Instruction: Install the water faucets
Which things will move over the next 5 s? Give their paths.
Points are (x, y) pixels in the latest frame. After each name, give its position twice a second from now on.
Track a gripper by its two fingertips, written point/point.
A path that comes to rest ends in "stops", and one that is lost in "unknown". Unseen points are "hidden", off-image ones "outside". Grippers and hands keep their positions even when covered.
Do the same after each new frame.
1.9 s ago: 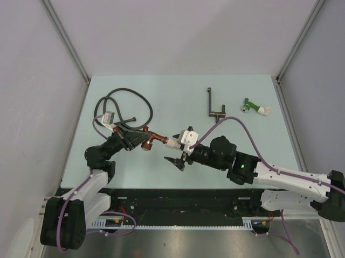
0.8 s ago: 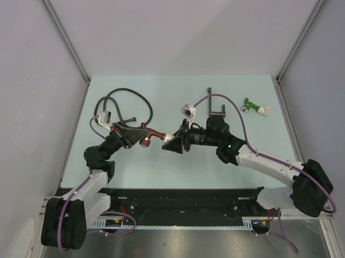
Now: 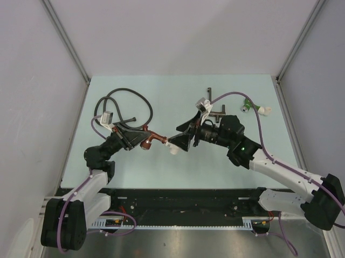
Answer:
robot's right gripper: (168, 139)/(176, 128) (164, 159)/(173, 137) (166, 149)/(173, 134) (167, 148)/(172, 137) (164, 147)/(167, 140) (165, 144)/(170, 137) (164, 153)/(173, 134) (165, 150)/(170, 140) (165, 148)/(168, 141) (164, 146)/(165, 143) (173, 137)/(183, 126)

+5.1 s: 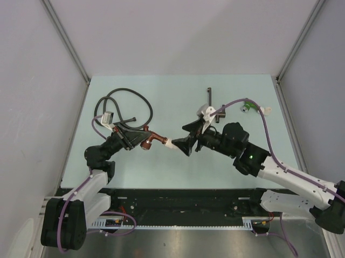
robot's right gripper: (172, 141)/(182, 127) (164, 155)/(174, 138) (165, 149)/(170, 141) (163, 145)/(166, 142) (166, 141)/(170, 137) (169, 151)/(179, 132) (166, 160)/(174, 140) (170, 145)/(174, 138) (167, 150)/(171, 139) (165, 145)/(167, 142) (172, 134)/(178, 129)

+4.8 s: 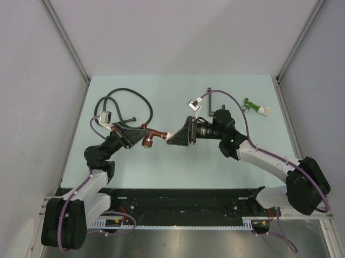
white elbow pipe fitting: (173, 138) (172, 144) (172, 147) (171, 146) (169, 146) (168, 146) (169, 150) (170, 153) (169, 153) (169, 150) (169, 149)
robot's right gripper: (167, 141)/(170, 138) (175, 137)/(183, 125) (163, 158)/(172, 137) (165, 149)/(168, 143) (161, 149)/(163, 145) (160, 149)/(160, 148) (170, 137)/(177, 129) (163, 154)/(174, 137) (162, 157)/(174, 141) (162, 153)/(169, 144) (159, 152)/(162, 147)

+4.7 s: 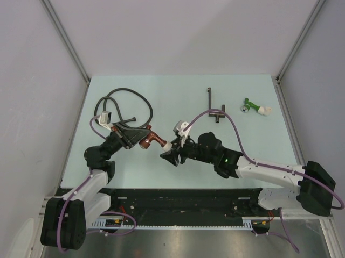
white elbow pipe fitting: (169, 148) (169, 149) (169, 151) (169, 152) (168, 150) (166, 147) (165, 145) (166, 148) (167, 154) stops
robot's right gripper: (161, 154)/(166, 145) (158, 151)/(160, 148) (166, 144)/(175, 131) (159, 159)/(170, 142) (163, 152)/(169, 145) (158, 153)/(162, 147) (155, 151)/(156, 149) (158, 146)/(164, 140) (154, 156)/(167, 142) (159, 152)/(166, 145) (158, 153)/(162, 148)

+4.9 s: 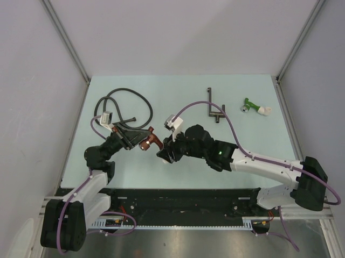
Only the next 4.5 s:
reddish-brown faucet: (151, 140) (173, 129) (195, 117) (239, 117) (252, 125) (257, 128) stops
white elbow pipe fitting: (165, 156) (183, 146) (201, 137) (234, 135) (244, 138) (248, 139) stops
robot's left gripper: (150, 131)/(150, 131) (150, 131)/(150, 132) (147, 130)/(145, 138) (150, 136)/(148, 141) (149, 135)/(147, 141) (144, 133)/(144, 138) (118, 112)/(133, 115) (81, 121)/(103, 117) (94, 130)/(114, 128) (93, 131)/(114, 129)
robot's right gripper: (158, 153)/(162, 147) (157, 155)/(160, 150) (187, 134)/(193, 131) (232, 128)/(237, 131) (245, 132)/(250, 137) (258, 115)/(270, 127) (272, 121)/(291, 126) (280, 129)/(302, 132) (273, 129)/(296, 135) (274, 129)/(297, 135)

